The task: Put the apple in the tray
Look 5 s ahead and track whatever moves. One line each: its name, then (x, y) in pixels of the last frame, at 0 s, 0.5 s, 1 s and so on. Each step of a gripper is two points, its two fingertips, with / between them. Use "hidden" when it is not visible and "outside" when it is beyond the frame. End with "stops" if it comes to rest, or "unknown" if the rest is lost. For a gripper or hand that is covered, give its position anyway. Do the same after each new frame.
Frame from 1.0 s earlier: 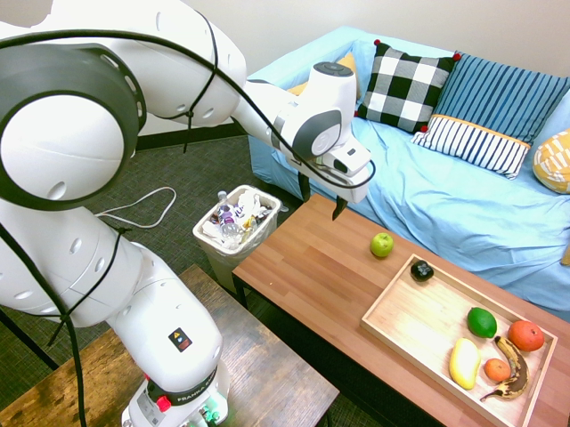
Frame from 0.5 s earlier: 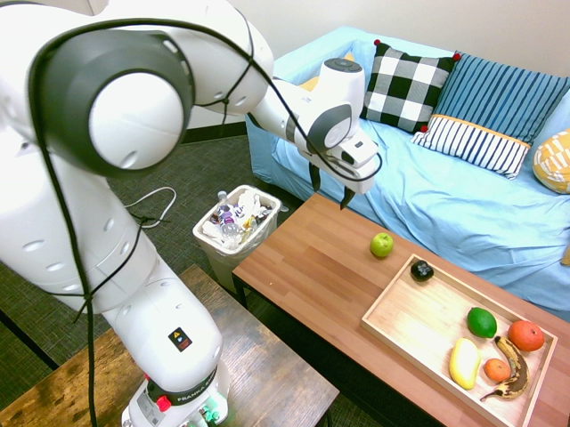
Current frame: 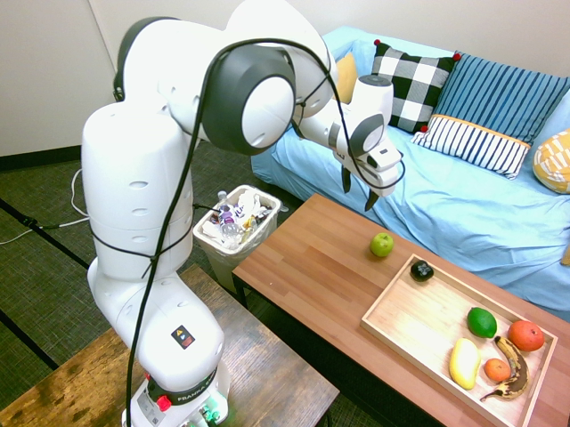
green apple: (381, 245) (381, 245) (381, 245) (381, 245) (381, 245) (382, 244) (385, 240) (389, 236) (412, 238) (430, 283) (427, 306)
gripper: (368, 206)/(350, 189) (385, 220)/(370, 203) (391, 233)/(377, 215) (392, 238)/(379, 221) (391, 246)/(378, 229) (391, 249)/(378, 233) (388, 252)/(375, 236) (392, 244)/(382, 231) (420, 247)/(409, 231) (434, 297)/(425, 277) (430, 315)/(422, 295)

